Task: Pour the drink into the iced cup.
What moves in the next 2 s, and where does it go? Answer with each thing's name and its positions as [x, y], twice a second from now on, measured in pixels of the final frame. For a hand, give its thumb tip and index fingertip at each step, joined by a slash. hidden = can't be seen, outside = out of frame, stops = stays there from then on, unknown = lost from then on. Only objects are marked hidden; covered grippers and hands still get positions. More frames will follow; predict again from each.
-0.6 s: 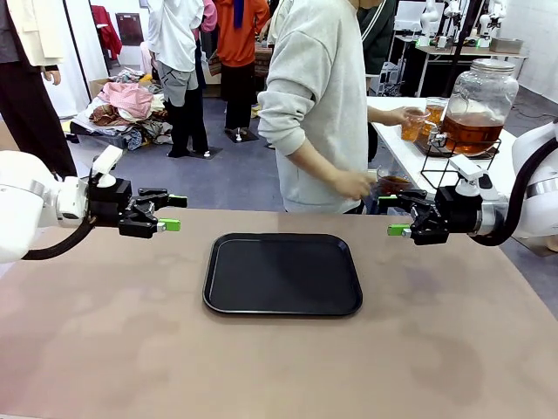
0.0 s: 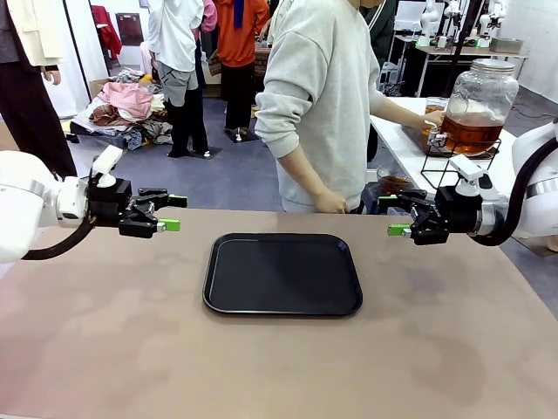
hand on the right: [435, 125]/[445, 116] [432, 131]/[438, 123] [424, 134]/[427, 122] [384, 165]/[386, 157] outside

